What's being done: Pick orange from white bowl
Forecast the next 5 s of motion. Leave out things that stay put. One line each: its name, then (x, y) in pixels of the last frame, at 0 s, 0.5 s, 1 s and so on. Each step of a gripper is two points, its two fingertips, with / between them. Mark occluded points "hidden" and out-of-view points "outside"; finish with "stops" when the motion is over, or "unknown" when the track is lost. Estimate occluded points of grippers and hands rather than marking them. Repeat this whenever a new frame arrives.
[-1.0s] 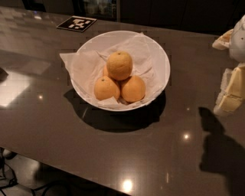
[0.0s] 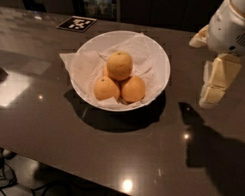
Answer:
robot gripper: (204, 106)/(190, 44) (199, 104)/(188, 43) (178, 98)/(171, 41) (162, 92)/(157, 39) (158, 90)/(155, 38) (147, 86)/(147, 37) (141, 86)/(144, 38) (137, 86)/(142, 40) (131, 85)/(139, 44) (126, 87)/(134, 48) (122, 88)/(128, 50)

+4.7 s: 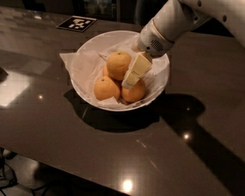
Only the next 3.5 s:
orange: (119, 65) (119, 65) (119, 65) (119, 65) (118, 65) (116, 64) (115, 62) (114, 60)
robot gripper: (125, 87)/(132, 49) (121, 89)/(126, 50) (119, 87)/(123, 53) (117, 83)/(122, 56) (115, 81)/(121, 56) (113, 80)/(119, 54) (112, 80)/(118, 51) (111, 80)/(117, 48)

